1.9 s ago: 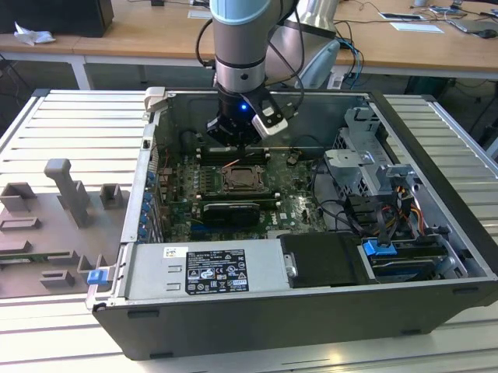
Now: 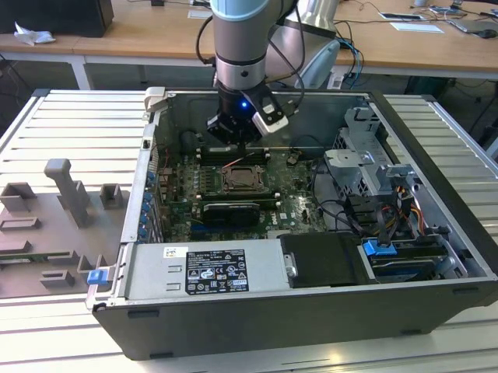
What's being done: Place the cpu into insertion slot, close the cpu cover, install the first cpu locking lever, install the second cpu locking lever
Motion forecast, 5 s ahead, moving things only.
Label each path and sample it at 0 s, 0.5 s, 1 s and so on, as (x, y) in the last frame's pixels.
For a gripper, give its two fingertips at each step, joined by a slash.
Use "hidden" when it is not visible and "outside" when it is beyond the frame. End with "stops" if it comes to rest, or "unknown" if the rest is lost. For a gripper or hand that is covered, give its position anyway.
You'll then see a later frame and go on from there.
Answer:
gripper: (241, 156)/(241, 156) (244, 155)/(243, 155) (245, 155)/(245, 156) (247, 158)/(247, 158) (247, 161)/(247, 161) (248, 163)/(248, 163) (248, 165)/(248, 165) (248, 164)/(248, 164) stops

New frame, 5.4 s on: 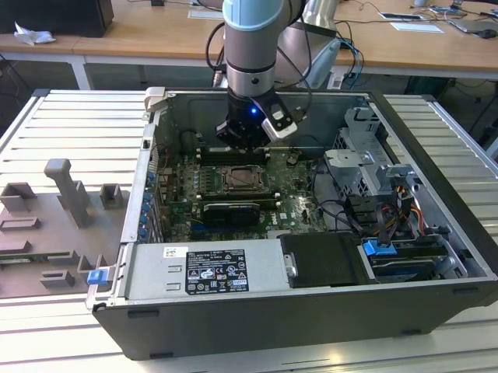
gripper: (249, 161)/(249, 161) (249, 163)/(249, 163) (250, 165)/(249, 165) (250, 160)/(250, 161) (251, 163)/(250, 163) (251, 167)/(251, 167) (252, 163)/(251, 163) (252, 165)/(252, 165) (249, 168)/(249, 168) (250, 174)/(250, 174) (251, 179)/(250, 179)

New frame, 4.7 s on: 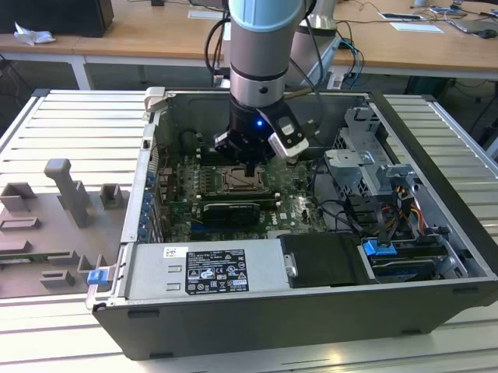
second metal CPU locking lever: (244, 182) (244, 182) (244, 184) (243, 187) (242, 188) (242, 189) stops
gripper: (250, 176)/(250, 176) (250, 181)/(250, 181) (240, 184)/(239, 184) (235, 189)/(235, 189) (232, 188)/(232, 188) (229, 189)/(229, 189) (228, 190)/(228, 190) (225, 191)/(225, 191) stops

